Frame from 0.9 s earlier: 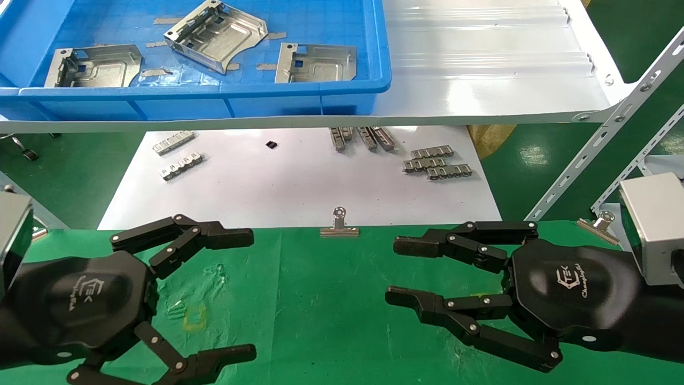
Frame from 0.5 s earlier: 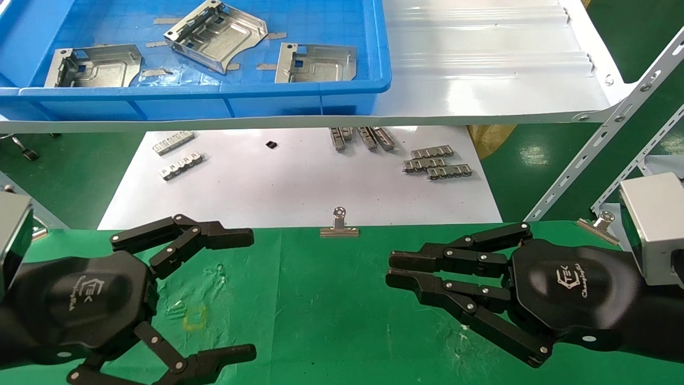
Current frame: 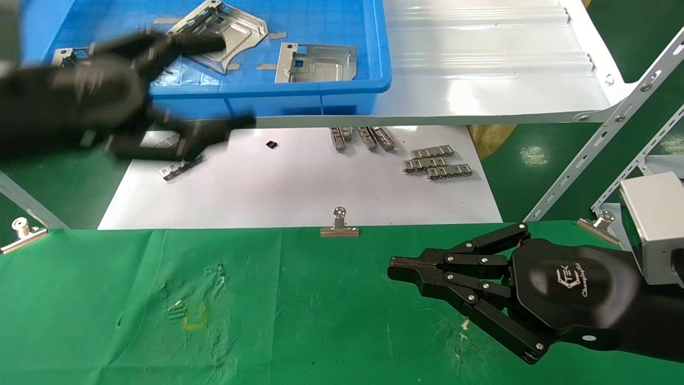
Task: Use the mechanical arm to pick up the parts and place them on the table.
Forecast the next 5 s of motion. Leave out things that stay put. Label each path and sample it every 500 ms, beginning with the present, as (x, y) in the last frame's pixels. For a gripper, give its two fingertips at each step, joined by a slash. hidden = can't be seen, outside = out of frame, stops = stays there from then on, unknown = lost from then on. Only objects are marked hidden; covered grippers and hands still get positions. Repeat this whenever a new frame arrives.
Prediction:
silver metal bracket: (217, 35) (217, 35) (217, 35) (218, 35) (218, 24) (200, 3) (274, 152) (244, 271) (214, 292) (195, 307) (193, 309)
robot's left gripper: (252, 77)/(222, 21) (237, 15)/outside (219, 27)/(184, 2) (207, 19)/(184, 5) outside outside (275, 136)/(274, 125) (237, 235)/(237, 226) (204, 264)/(204, 257) (205, 280)/(206, 273) (209, 279)/(209, 265)
robot's right gripper: (389, 272)/(390, 267) (389, 272)/(390, 267) (389, 278)/(391, 261) (393, 300)/(397, 243) (403, 322)/(408, 229) (407, 329)/(413, 224) stops

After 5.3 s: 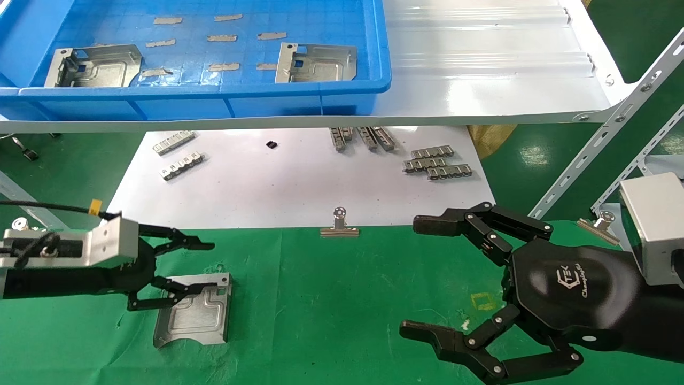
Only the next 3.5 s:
robot's left gripper: (215, 277)/(214, 253) (217, 281)/(213, 239) (231, 276)/(223, 224) (242, 273)/(233, 215) (249, 287)/(241, 218) (252, 335)/(250, 242) (252, 347)/(251, 247) (253, 341)/(250, 245)

